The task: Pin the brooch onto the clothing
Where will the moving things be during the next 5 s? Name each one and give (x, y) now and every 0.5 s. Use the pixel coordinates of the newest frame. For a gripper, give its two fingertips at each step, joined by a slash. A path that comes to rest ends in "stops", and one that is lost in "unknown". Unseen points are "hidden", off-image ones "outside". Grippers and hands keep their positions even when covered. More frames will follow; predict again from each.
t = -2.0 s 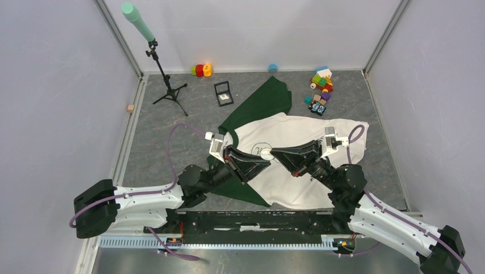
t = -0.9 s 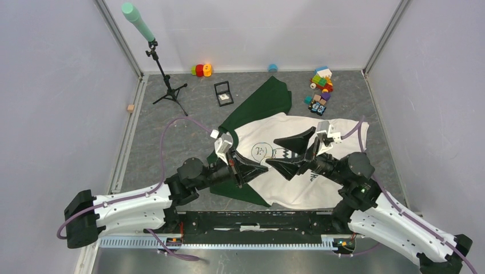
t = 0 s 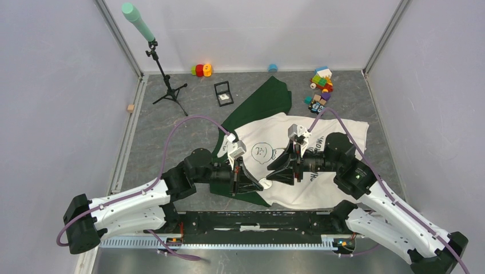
robot's left gripper: (263, 188)/(263, 188) (263, 187)/(263, 187) (263, 187)/(263, 187) (262, 181)/(263, 188) (265, 177)/(266, 183) (265, 178)/(266, 182) (265, 179)/(265, 182) (265, 181)/(265, 181) (265, 181)/(265, 181) (265, 181)/(265, 181) (263, 185)/(263, 185)
robot's right gripper: (267, 177)/(267, 168) (267, 180)/(266, 174) (267, 180)/(267, 178) (267, 177)/(267, 177) (266, 176)/(266, 176) (266, 175)/(266, 175) (266, 176)/(266, 176) (266, 178)/(266, 174) (265, 181)/(265, 176) (264, 179)/(264, 178) (262, 181)/(262, 181)

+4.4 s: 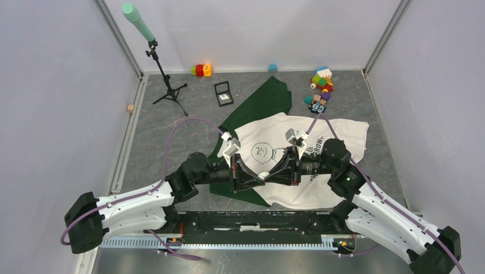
round brooch: (264, 177) (263, 179) (262, 182) (263, 171) (255, 157) (245, 152) (239, 150) (236, 148) (236, 148) (238, 154) (243, 165)
robot's left gripper: (265, 181)/(265, 181) (264, 184)/(264, 184) (263, 188)/(263, 188) (264, 177)/(264, 177) (255, 164)/(255, 164) (242, 158)/(242, 158) (239, 155)/(239, 155) (237, 152)/(237, 152) (236, 152)/(236, 152) (236, 158)/(236, 158) (242, 174)/(242, 174)
robot's right gripper: (264, 179)/(264, 178) (262, 180)/(262, 180) (262, 184)/(262, 184) (263, 189)/(265, 176) (270, 165)/(282, 149) (271, 175)/(285, 166) (261, 185)/(271, 176) (252, 175)/(259, 169) (252, 175)/(255, 171) (253, 173)/(253, 173) (255, 171)/(255, 171)

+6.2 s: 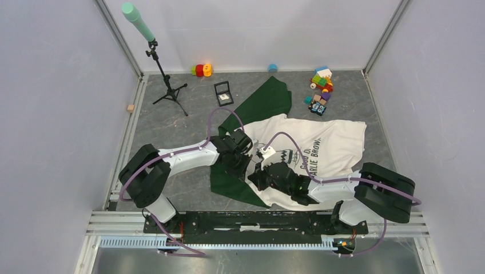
robot's right gripper: (248, 177)/(248, 177) (247, 178)/(247, 178) (249, 180)/(250, 179) (251, 182)/(260, 173) (247, 180)/(257, 170) (255, 175)/(255, 175) (253, 172)/(253, 172) (248, 176)/(248, 176) (245, 181)/(245, 181) (244, 182)/(244, 182) (243, 183)/(254, 170)

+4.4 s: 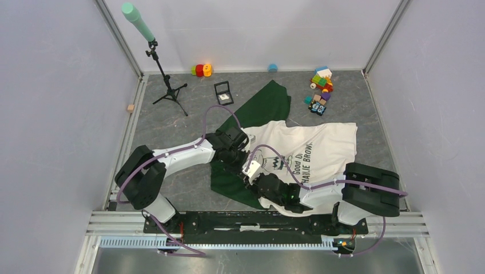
round brooch: hidden hidden (248, 168) (252, 167) (255, 169) (256, 172) (257, 175) (256, 175) (255, 175) stops
robot's left gripper: (243, 177)/(243, 177) (244, 174)/(244, 174) (245, 172)/(245, 172) (250, 171)/(250, 171) (253, 177)/(253, 177) (254, 179)/(254, 179) (254, 180)/(254, 180) (254, 181)/(254, 181) (253, 181)/(253, 181) stops
robot's right gripper: (244, 182)/(244, 182) (242, 184)/(249, 175) (260, 173)/(275, 158) (261, 179)/(270, 160) (260, 177)/(261, 157) (259, 182)/(257, 169) (257, 177)/(257, 172) (256, 176)/(256, 173) (255, 175)/(255, 174) (254, 176)/(254, 175) (252, 178)/(252, 176)

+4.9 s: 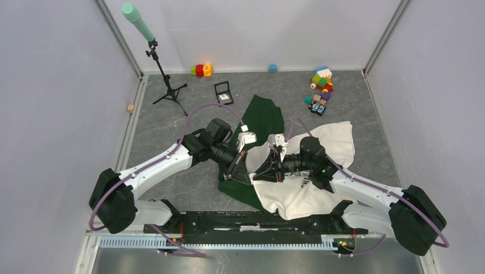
robot's left gripper: (251, 183)/(251, 183) (250, 184)/(250, 184) (254, 180)/(254, 180) (254, 180)/(254, 180) (254, 180)/(254, 180) (252, 181)/(252, 181) (250, 182)/(250, 182) (248, 180)/(248, 180) (250, 175)/(250, 175) (248, 169)/(255, 177) (221, 150)/(239, 152)
robot's right gripper: (253, 178)/(253, 176) (252, 180)/(251, 177) (255, 184)/(254, 170) (259, 182)/(258, 171) (257, 178)/(256, 174) (255, 177)/(254, 175) (252, 177)/(252, 175) (251, 174)/(251, 173) (253, 169)/(253, 168) (258, 169)/(263, 158) (276, 150)/(292, 141)

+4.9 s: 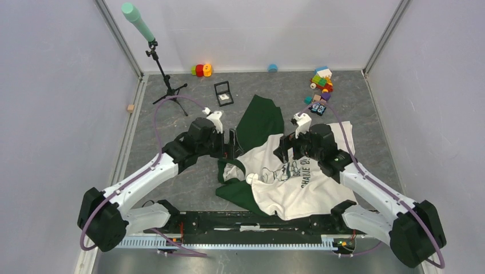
round brooch: (252, 179) (252, 179) (252, 179) (252, 179) (249, 175) (233, 156) hidden (234, 175) (252, 171) stops
white and green shirt: (286, 163) (286, 163) (286, 163) (286, 163) (284, 159) (282, 134) (280, 95) (268, 126) (268, 159) (268, 163) (268, 163)
robot's left gripper: (224, 149)/(242, 151) (208, 161)/(227, 157) (217, 152)/(230, 149) (216, 157)/(228, 154) (221, 158)/(221, 158) (216, 103)/(216, 103) (185, 78)/(185, 78) (193, 66)/(193, 66) (221, 116)/(238, 117) (227, 147)/(244, 146) (227, 158)/(242, 152)
robot's right gripper: (274, 152)/(290, 142) (301, 132)/(321, 130) (290, 118)/(307, 115) (267, 115)/(281, 110) (274, 111)/(274, 111) (313, 50)/(313, 50) (383, 24)/(383, 24) (392, 16)/(392, 16) (303, 85)/(323, 77) (296, 111)/(316, 104) (283, 144)/(299, 139)

